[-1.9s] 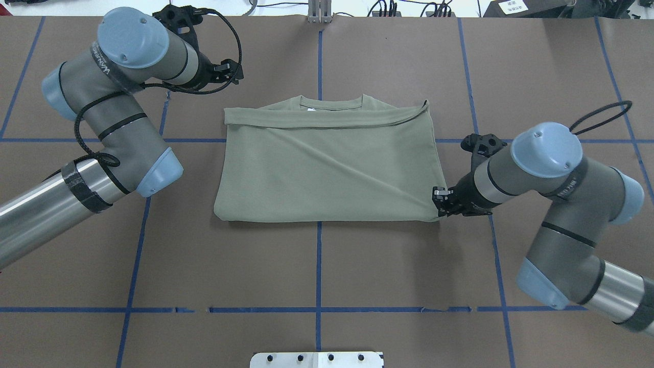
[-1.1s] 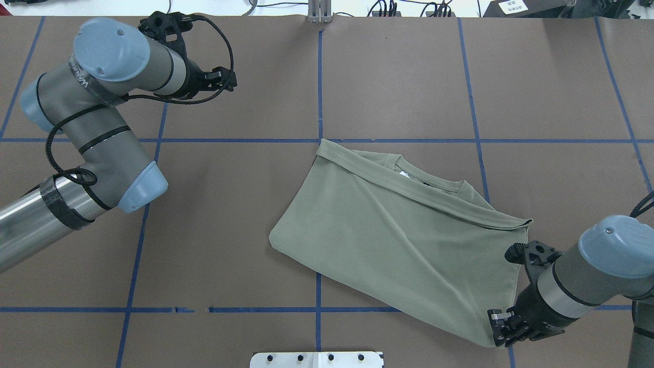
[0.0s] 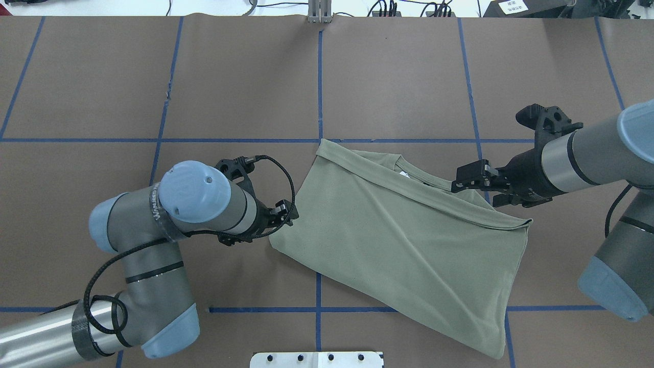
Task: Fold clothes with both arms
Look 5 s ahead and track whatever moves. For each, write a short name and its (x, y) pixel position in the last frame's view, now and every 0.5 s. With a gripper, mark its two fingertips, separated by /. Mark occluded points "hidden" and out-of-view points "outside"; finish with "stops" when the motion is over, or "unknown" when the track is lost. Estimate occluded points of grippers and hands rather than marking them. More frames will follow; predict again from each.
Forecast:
olive green shirt: (409, 243) (409, 243) (409, 243) (396, 235) (373, 221) (349, 206) (338, 185) (332, 171) stops
robot's left gripper: (251, 233)/(288, 219) (263, 251)/(298, 234) (270, 250)/(298, 235) (284, 245)/(289, 242) (271, 213)/(273, 212) (243, 147)/(245, 146) (264, 92)/(267, 91) (280, 68)/(283, 67) (256, 48)/(282, 42) (219, 71)/(253, 64) (202, 88)/(240, 81)
robot's right gripper: (454, 190)/(492, 203) (451, 179)/(488, 192) (451, 178)/(489, 191) (453, 177)/(491, 190) (454, 177)/(491, 190) (452, 177)/(490, 190) (452, 177)/(490, 190) (451, 177)/(489, 191) (442, 176)/(479, 189) (423, 183)/(463, 188) (378, 206)/(418, 201)

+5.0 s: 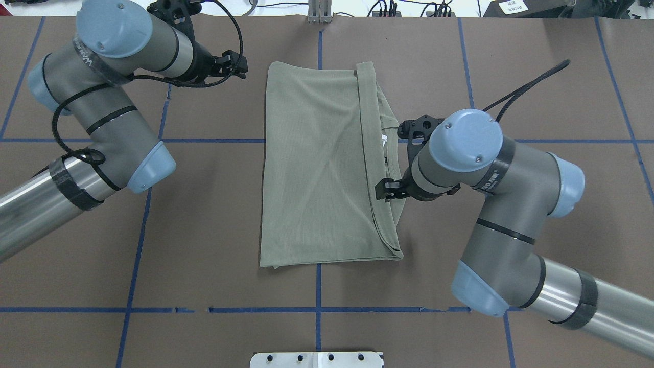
robot's left gripper: (202, 89)/(240, 82) (201, 98)/(239, 91) (203, 103)/(241, 96) (208, 112)/(245, 105) (209, 113)/(247, 106) (209, 113)/(247, 107) (209, 113)/(246, 107) (209, 113)/(247, 107) (210, 112)/(248, 106) (212, 111)/(250, 104) (214, 103)/(253, 97)
robot's right gripper: (377, 208)/(416, 202) (368, 233)/(406, 225) (377, 242)/(414, 232) (390, 242)/(426, 232) (418, 242)/(454, 231) (404, 219)/(441, 207) (371, 204)/(407, 193) (384, 214)/(420, 203) (396, 211)/(432, 200) (412, 198)/(448, 188) (396, 172)/(432, 162)

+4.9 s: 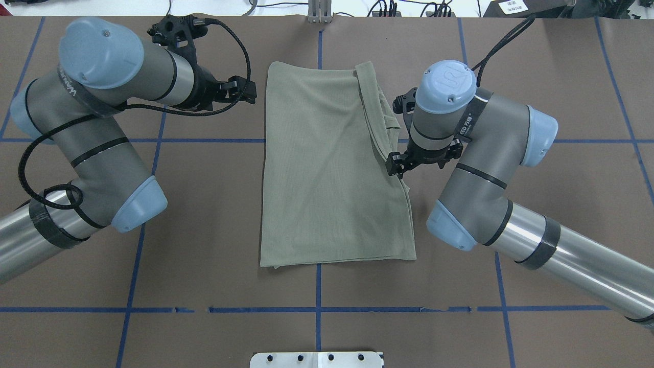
robot's left gripper: (214, 105)/(252, 99) (214, 100)/(253, 93) (215, 98)/(255, 92) (216, 98)/(255, 92) (217, 98)/(256, 92) (217, 95)/(256, 89) (211, 86)/(251, 81) stops
robot's right gripper: (401, 176)/(438, 166) (372, 157)/(407, 147) (376, 153)/(409, 144) (381, 150)/(414, 141) (398, 142)/(431, 132) (402, 129)/(435, 119) (376, 109)/(409, 100) (367, 109)/(399, 98) (369, 110)/(400, 98) (381, 101)/(412, 89) (392, 93)/(423, 81)

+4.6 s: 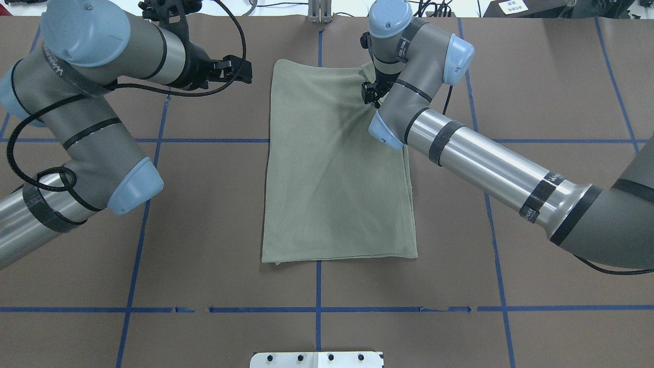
robot's left gripper: (209, 84)/(249, 79) (210, 84)/(250, 79) (212, 84)/(252, 79) (236, 127)/(273, 117) (243, 216)/(278, 195) (254, 270)/(287, 248) (253, 268)/(284, 247) (255, 265)/(283, 246) (265, 259)/(290, 243) stops
robot's right gripper: (383, 99)/(414, 87) (398, 90)/(429, 78) (399, 82)/(431, 71) (394, 90)/(430, 81) (423, 128)/(462, 126) (427, 152)/(468, 152) (425, 158)/(466, 157) stops

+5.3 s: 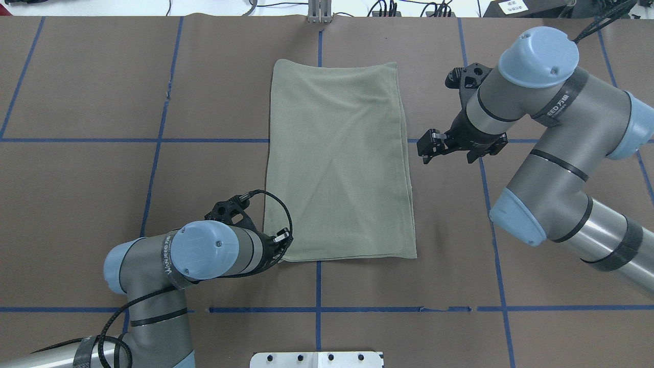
olive green shirt: (339, 164) (338, 171) (336, 179) (335, 185) (334, 185) (334, 185) (334, 185) (334, 185) (334, 186) (333, 189) (331, 202)
robot's left gripper: (272, 255)/(283, 248) (277, 254)/(279, 253) (283, 276)/(285, 274) (286, 280)/(288, 279) (289, 281)/(292, 279) (290, 281)/(292, 280) (290, 281)/(293, 280) (290, 281)/(293, 280) (290, 281)/(293, 280) (288, 282)/(290, 280) (281, 299)/(284, 298)
robot's right gripper: (426, 160)/(466, 159) (421, 163)/(462, 164) (389, 190)/(430, 197) (363, 240)/(403, 253) (370, 258)/(409, 273) (374, 260)/(411, 275) (375, 260)/(412, 275) (380, 263)/(406, 274) (389, 268)/(391, 269) (385, 267)/(387, 268) (383, 282)/(386, 283)

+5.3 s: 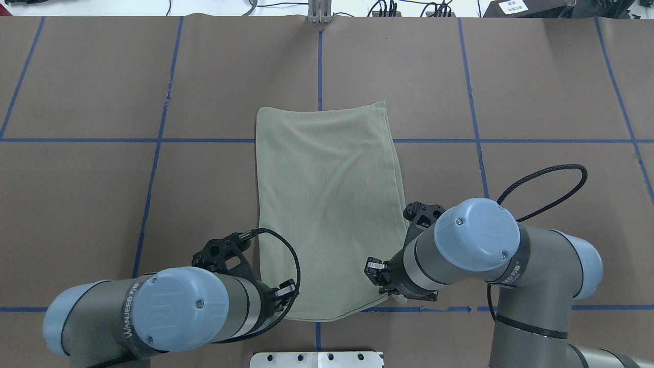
olive green shirt: (330, 212) (329, 194) (330, 177) (330, 170) (330, 166) (329, 161) stops
robot's left gripper: (276, 308)/(279, 307) (281, 272)/(284, 270) (278, 196)/(281, 194) (277, 149)/(279, 148) (276, 122)/(279, 120) (250, 101)/(272, 90) (208, 89)/(244, 78) (111, 53)/(151, 52) outside/(14, 37) outside outside
robot's right gripper: (381, 289)/(384, 290) (384, 245)/(386, 246) (373, 178)/(375, 179) (369, 137)/(371, 138) (366, 122)/(368, 123) (355, 104)/(376, 118) (347, 96)/(379, 115) (406, 76)/(444, 86) (551, 71)/(591, 69) outside outside

